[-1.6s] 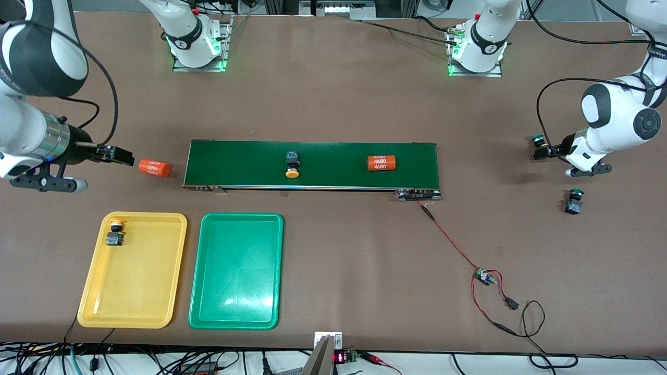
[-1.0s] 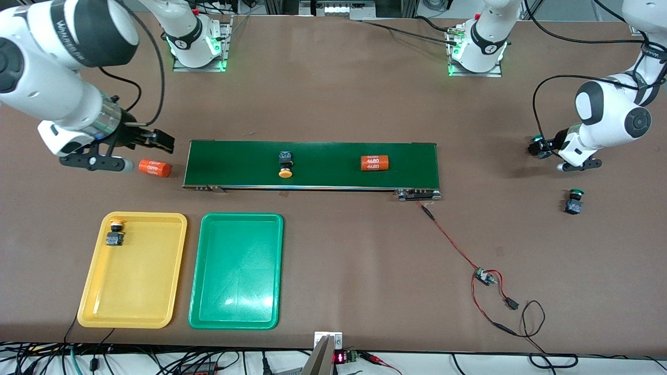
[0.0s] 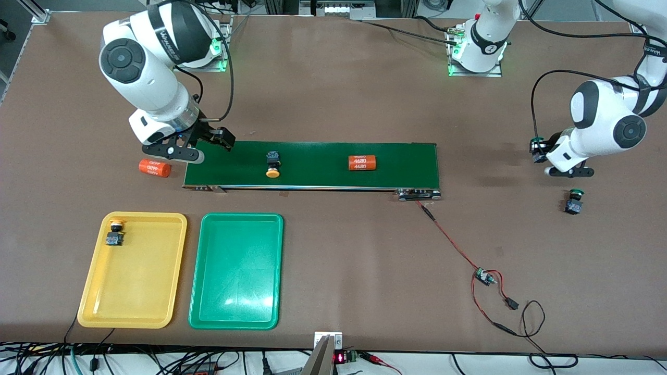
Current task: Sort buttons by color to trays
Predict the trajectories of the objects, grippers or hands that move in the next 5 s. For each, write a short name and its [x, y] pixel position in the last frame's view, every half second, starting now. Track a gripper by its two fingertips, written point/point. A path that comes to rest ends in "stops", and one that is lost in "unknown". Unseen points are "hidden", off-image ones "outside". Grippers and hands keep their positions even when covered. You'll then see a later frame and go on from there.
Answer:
yellow push button: [273, 165] [267, 165] [260, 165] [253, 165] [246, 165] [241, 165] [235, 164] [229, 164] [221, 164] [175, 178] [140, 200]
green push button: [538, 149] [496, 155] [454, 161] [429, 167] [412, 164] [412, 164] [409, 164] [406, 164] [400, 164] [393, 164] [387, 164]
orange cylinder: [362, 162] [355, 162] [349, 162] [342, 162] [335, 162] [329, 162] [322, 162] [316, 162] [310, 162] [303, 162] [296, 162]
robot's left gripper: [531, 150]/[540, 150] [499, 165]/[509, 167] [448, 166]/[457, 169] [428, 171]/[437, 173] [412, 165]/[421, 167] [411, 163]/[421, 165] [411, 168]/[432, 173] [487, 188]/[515, 186] [541, 192]/[567, 190] [559, 197]/[581, 204] [565, 201]/[589, 212]
robot's right gripper: [195, 144]/[227, 149] [206, 147]/[236, 152] [215, 146]/[245, 149] [217, 149]/[247, 151] [223, 157]/[251, 158] [221, 160]/[249, 160] [217, 162]/[244, 161] [214, 164]/[238, 163] [215, 167]/[228, 166] [168, 178]/[183, 179] [126, 201]/[142, 201]

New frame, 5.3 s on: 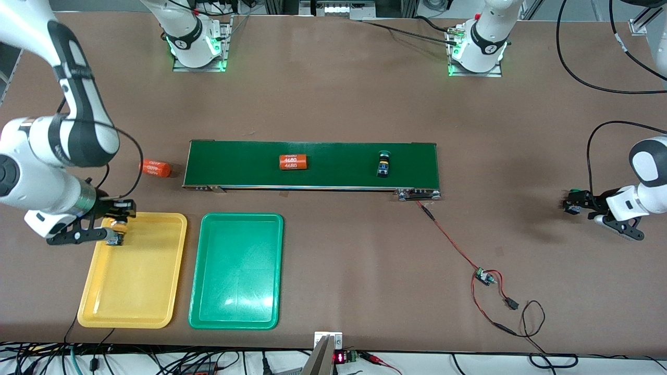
yellow push button: [121, 213] [119, 233] [130, 237] [138, 240] stops
green push button: [384, 164] [377, 164] [370, 164] [362, 164] [355, 164] [349, 164] [343, 164] [336, 164] [330, 164] [324, 164] [318, 164]
green push button: [574, 201] [575, 201] [580, 201] [581, 189] [550, 181] [515, 175] [475, 172] [434, 169] [419, 164] [413, 161] [409, 162]
orange cylinder: [293, 161] [286, 161] [279, 161] [272, 161] [265, 161] [258, 161] [252, 161] [246, 161] [239, 161] [234, 161] [227, 161]
robot's left gripper: [565, 205]/[588, 216] [564, 206]/[582, 216] [569, 209]/[579, 215] [571, 195]/[580, 202] [553, 187]/[564, 194] [503, 184]/[515, 189] [461, 185]/[474, 188] [427, 184]/[439, 185] [415, 177]/[427, 178] [407, 170]/[419, 172] [405, 171]/[417, 174]
robot's right gripper: [118, 216]/[132, 215] [117, 234]/[130, 233] [127, 238]/[140, 237] [129, 239]/[145, 237] [121, 239]/[147, 236] [107, 218]/[139, 217] [93, 199]/[128, 199] [102, 176]/[139, 178] [108, 151]/[144, 153] [126, 143]/[159, 144] [159, 134]/[191, 137]

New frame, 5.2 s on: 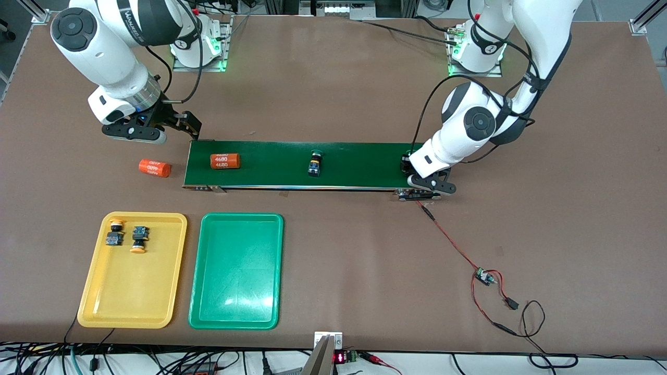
green push button: [315, 164] [308, 164] [301, 164] [294, 163] [287, 163] [281, 162] [275, 162] [268, 162] [262, 162] [258, 162] [251, 164]
green push button: [407, 164] [407, 164] [402, 165] [395, 165] [389, 165] [382, 165] [376, 165] [369, 165] [363, 165] [357, 165] [350, 164]
orange cylinder: [224, 160] [218, 160] [211, 160] [204, 161] [198, 161] [190, 163] [181, 167] [167, 182] [159, 193] [159, 201] [159, 203]
robot's left gripper: [404, 173]/[416, 176] [403, 176]/[420, 180] [416, 179]/[445, 186] [488, 182]/[521, 182] [564, 184]/[598, 176] [606, 174]/[641, 162] [610, 163]/[646, 152] [596, 161]/[633, 151] [605, 160]/[641, 150] stops
robot's right gripper: [163, 133]/[195, 137] [184, 138]/[215, 142] [199, 143]/[229, 148] [205, 145]/[236, 148] [210, 152]/[241, 155] [219, 159]/[248, 163] [230, 165]/[259, 168] [234, 167]/[262, 170] [237, 169]/[265, 171] [238, 170]/[266, 172] [243, 175]/[254, 175]

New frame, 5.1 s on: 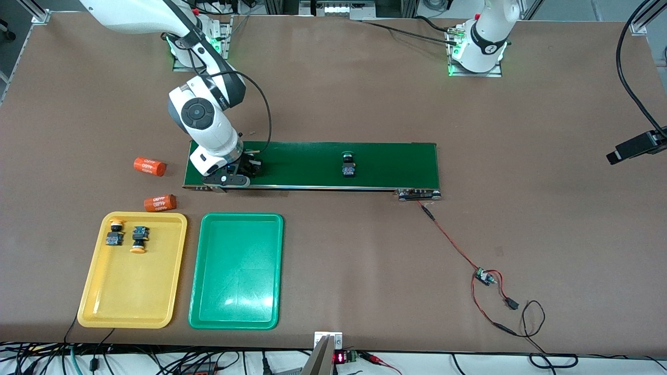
green push button: [249, 165] [234, 174] [191, 180] [171, 198] [186, 226] [203, 247] [222, 257] [233, 265] stops
green push button: [348, 164] [342, 164] [335, 164] [328, 164] [322, 164] [315, 164] [308, 164] [301, 164] [295, 163] [288, 163] [281, 162]
robot's left gripper: [609, 160]/[647, 151] [608, 160]/[645, 151] [608, 161]/[645, 152] [609, 167]/[646, 158] [609, 168]/[646, 158] [608, 168]/[645, 159] [604, 166]/[642, 159] [580, 167]/[618, 163] [574, 171]/[613, 167] [587, 158]/[627, 153] [582, 155]/[623, 151]
robot's right gripper: [242, 175]/[252, 176] [226, 183]/[237, 185] [185, 188]/[198, 189] [163, 215]/[176, 214] [180, 248]/[192, 246] [192, 264]/[204, 262] [219, 277]/[229, 273] [220, 277]/[235, 272] [209, 272]/[238, 263] [184, 241]/[217, 233] [171, 197]/[205, 193]

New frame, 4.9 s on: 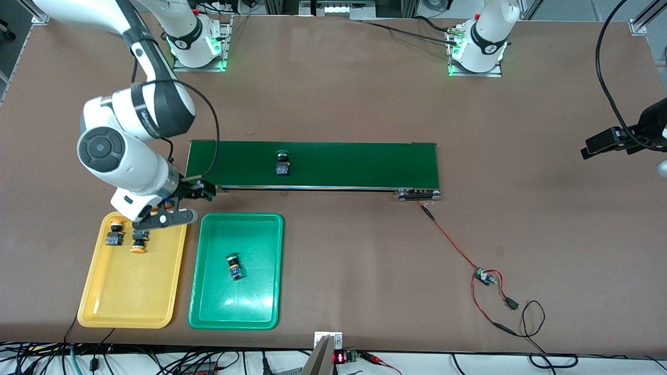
green push button: [282, 162] [276, 162] [269, 162] [262, 162] [255, 162] [249, 163] [242, 163] [237, 163] [232, 162] [227, 163] [208, 171]
robot's left gripper: [584, 155]/[625, 150] [581, 153]/[621, 148] [585, 153]/[626, 148] [599, 155]/[639, 149] [600, 158]/[640, 152] [597, 159]/[637, 153] [596, 159]/[636, 154] [586, 154]/[626, 150] [594, 129]/[636, 125] [606, 129]/[647, 123] [614, 132]/[655, 124]
robot's right gripper: [174, 205]/[208, 200] [164, 167]/[199, 166] [174, 161]/[206, 161] [193, 146]/[224, 149] [203, 146]/[233, 149] [212, 156]/[240, 157] [216, 160]/[244, 161] [215, 164]/[243, 164] [214, 168]/[240, 168] [219, 171]/[231, 171] [201, 179]/[214, 180]

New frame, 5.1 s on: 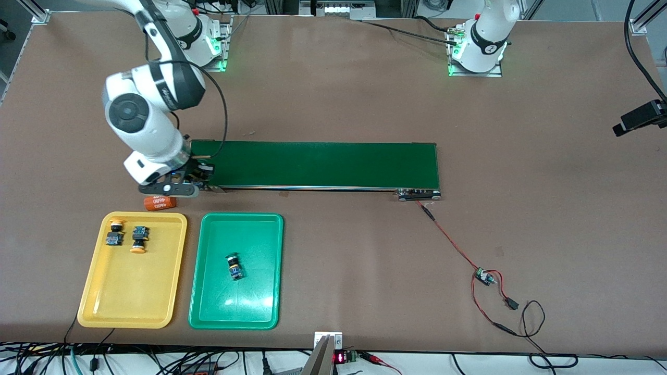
green push button: [201, 174] [180, 202] [193, 237] [205, 257] [214, 269] [218, 280] stops
robot's left gripper: [616, 132]/[656, 125] [630, 128]/outside [614, 154]/[652, 146] [613, 143]/[656, 138] [602, 161]/[643, 157] [586, 164]/[626, 160] [586, 155]/[625, 152] [582, 145]/[623, 143] [581, 146]/[622, 143] [587, 147]/[628, 143] [587, 147]/[628, 143]
robot's right gripper: [191, 181]/[205, 182] [171, 210]/[187, 209] [190, 247]/[205, 245] [197, 272]/[210, 269] [213, 275]/[225, 272] [206, 275]/[227, 270] [203, 273]/[231, 266] [187, 255]/[218, 247] [150, 208]/[186, 204] [97, 154]/[137, 155] [68, 121]/[109, 127]

